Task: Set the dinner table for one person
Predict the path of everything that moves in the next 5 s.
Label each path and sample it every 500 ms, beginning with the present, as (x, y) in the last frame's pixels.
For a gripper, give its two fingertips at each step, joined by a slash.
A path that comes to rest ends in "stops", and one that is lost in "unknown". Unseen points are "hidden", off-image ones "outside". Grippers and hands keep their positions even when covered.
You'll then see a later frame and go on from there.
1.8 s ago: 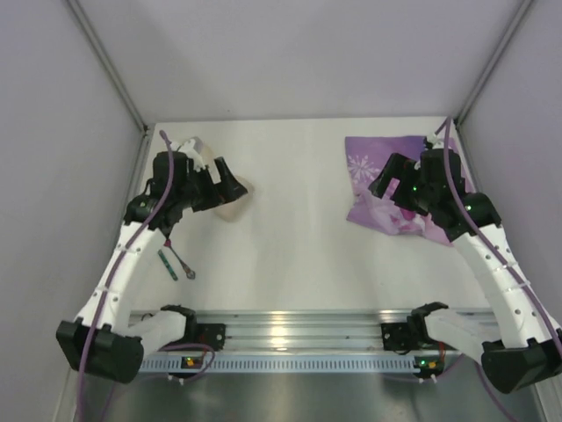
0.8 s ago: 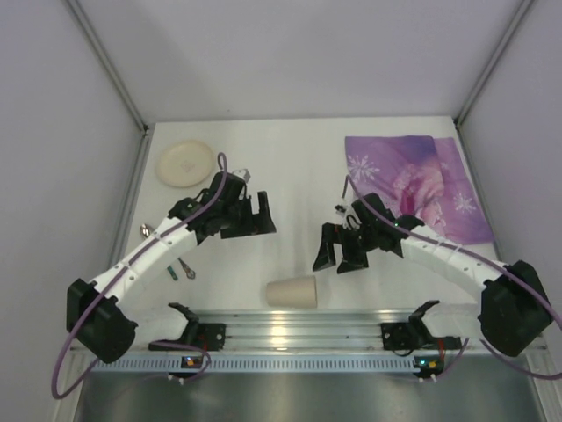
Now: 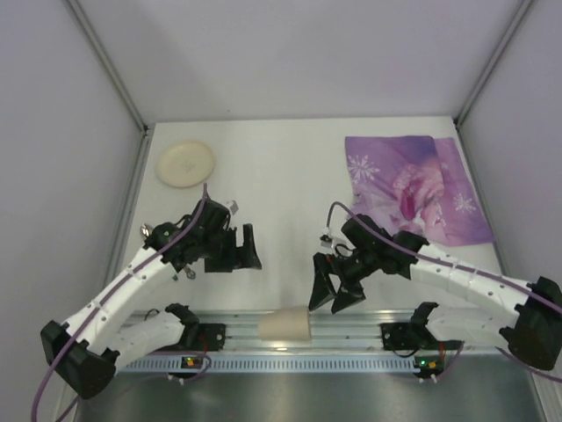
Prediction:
beige cup: (285, 324) (283, 305) (275, 283) (261, 235) (284, 193) (342, 182) (339, 182) (339, 180) (340, 179) (347, 171) (347, 163)
robot's left gripper: (232, 269)/(260, 266) (232, 298)/(257, 294) (232, 295)/(257, 291) (230, 293)/(256, 290) (229, 286)/(255, 284) (229, 281)/(255, 280) (230, 280)/(257, 279) (241, 272)/(267, 272) (302, 246)/(323, 248) (335, 229)/(353, 227) (343, 215)/(359, 211)
robot's right gripper: (309, 307)/(331, 310) (296, 306)/(322, 309) (263, 277)/(290, 275) (254, 264)/(255, 264) (300, 156)/(301, 156) (334, 193)/(335, 192) (321, 185)/(347, 180) (329, 152)/(359, 149) (376, 202)/(411, 204) (398, 216)/(435, 222) (403, 218)/(440, 222)

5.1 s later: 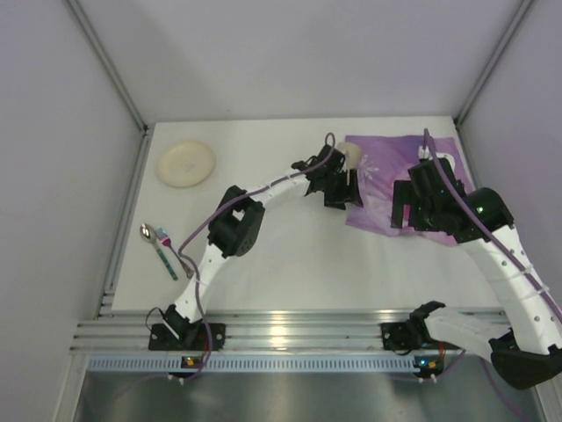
beige cup: (346, 161) (322, 159) (281, 160) (239, 159) (226, 160) (228, 161) (238, 163) (240, 159) (237, 151) (235, 144) (236, 143)
purple Elsa placemat: (413, 190) (409, 194) (356, 233) (339, 247) (338, 248) (335, 249) (332, 247) (322, 240) (312, 235) stops
robot's left gripper: (345, 208)/(362, 206) (360, 231)/(360, 231) (263, 260)/(263, 260) (235, 258)/(265, 251) (257, 223)/(285, 222) (261, 223)/(271, 223) (268, 223)/(268, 223) (239, 221)/(240, 221) (217, 225)/(238, 221) (206, 216)/(234, 210) (219, 161)/(243, 149)
robot's right gripper: (400, 218)/(437, 220) (394, 216)/(430, 216) (379, 211)/(413, 211) (376, 233)/(404, 242) (377, 218)/(402, 229) (398, 218)/(422, 231) (395, 219)/(397, 220) (401, 216)/(401, 216) (394, 207)/(395, 207) (389, 175)/(403, 181) (323, 164)/(334, 170)

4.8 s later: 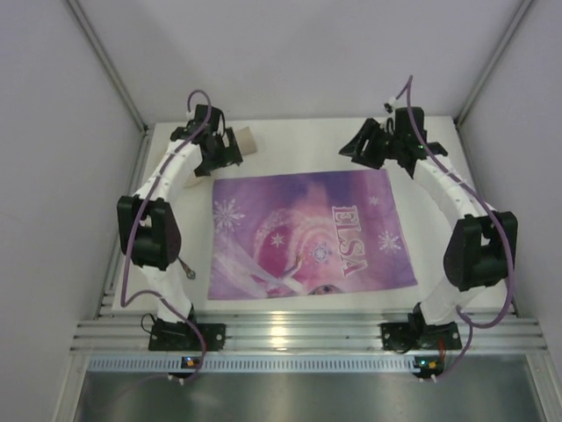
beige cup: (235, 143) (236, 143) (237, 141) (236, 137) (250, 149) (258, 162) (259, 169) (319, 158) (375, 176) (380, 188) (381, 186)
robot's left gripper: (210, 174)/(236, 164) (233, 152)/(252, 137) (221, 131)/(243, 115) (219, 132)/(237, 116) (240, 143)/(253, 126) (247, 155)/(260, 138) (251, 159)/(265, 142) (248, 158)/(263, 141) (239, 163)/(257, 148) (234, 169)/(254, 154) (231, 167)/(252, 153)
robot's right gripper: (340, 153)/(351, 159) (325, 188)/(335, 194) (317, 186)/(327, 191) (328, 163)/(339, 168) (318, 148)/(328, 155) (281, 153)/(288, 163) (263, 157)/(263, 158) (304, 144)/(304, 144) (364, 176)/(364, 176) (370, 179)/(371, 179) (361, 179)/(377, 179)

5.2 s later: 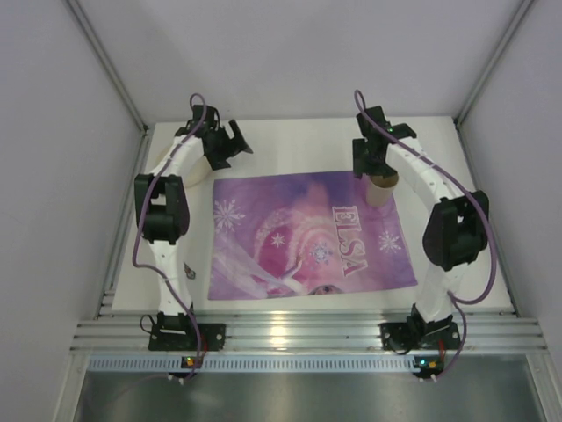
cream plate: (184, 164) (184, 164) (184, 164) (184, 164) (190, 162) (209, 155) (243, 153) (301, 202) (302, 224) (304, 229) (306, 231)
robot's left gripper: (230, 165)/(251, 152) (210, 166)/(233, 152) (188, 198)/(204, 177) (177, 193)/(188, 170) (187, 188)/(194, 170) (197, 178)/(197, 178) (221, 171)/(221, 171) (271, 197)/(271, 197) (270, 226)/(270, 226) (265, 228)/(288, 226) (222, 201)/(250, 194)
robot's right gripper: (362, 177)/(382, 176) (381, 147)/(406, 148) (382, 169)/(406, 169) (376, 175)/(398, 176) (375, 176)/(396, 176) (374, 175)/(395, 175) (373, 173)/(393, 173) (370, 173)/(390, 173) (369, 175)/(388, 175) stops

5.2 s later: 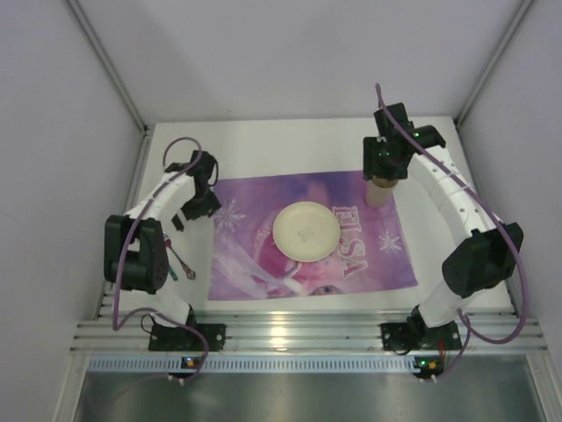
iridescent metal fork: (176, 254) (176, 254) (176, 254) (176, 253) (176, 245) (196, 227) (232, 212) (247, 230) (244, 240) stops
robot's left gripper: (183, 228)/(209, 215) (156, 268)/(174, 244) (167, 260)/(183, 237) (175, 260)/(185, 247) (178, 245)/(178, 245) (175, 222)/(175, 222) (246, 216)/(246, 216) (246, 233)/(246, 233) (231, 235)/(244, 233) (152, 249)/(167, 236) (155, 263)/(166, 252)
robot's right gripper: (368, 178)/(387, 178) (365, 181)/(384, 181) (364, 183)/(382, 183) (365, 183)/(383, 183) (368, 182)/(386, 183) (367, 182)/(385, 183) (365, 184)/(382, 185) stops

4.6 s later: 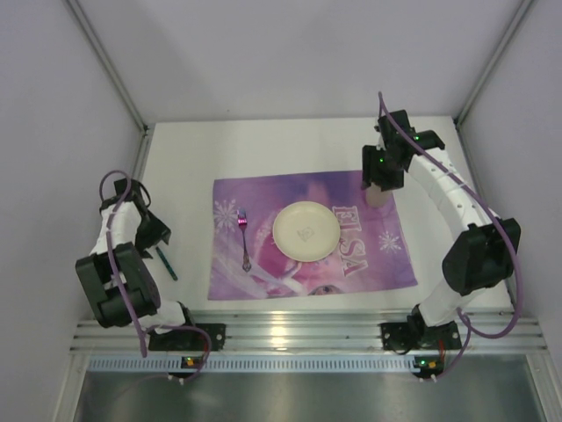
green-handled spoon: (159, 251) (160, 250) (163, 245) (212, 199) (268, 162) (291, 164) (296, 166) (323, 182) (347, 210) (352, 228) (352, 234)
robot's left gripper: (151, 257)/(165, 244) (158, 261)/(167, 252) (166, 252)/(167, 252) (208, 194)/(210, 193) (273, 163)/(275, 162) (294, 171)/(295, 170) (294, 166)/(295, 165) (258, 169)/(279, 152) (248, 171)/(270, 156) (246, 174)/(268, 159) (246, 176)/(268, 161)
robot's right gripper: (364, 188)/(382, 189) (363, 188)/(381, 189) (362, 188)/(381, 189) (336, 181)/(355, 182) (298, 184)/(315, 182) (289, 178)/(305, 177) (291, 178)/(292, 178) (323, 189)/(324, 189) (352, 233)/(352, 233) (350, 244)/(351, 244) (343, 247)/(365, 247)

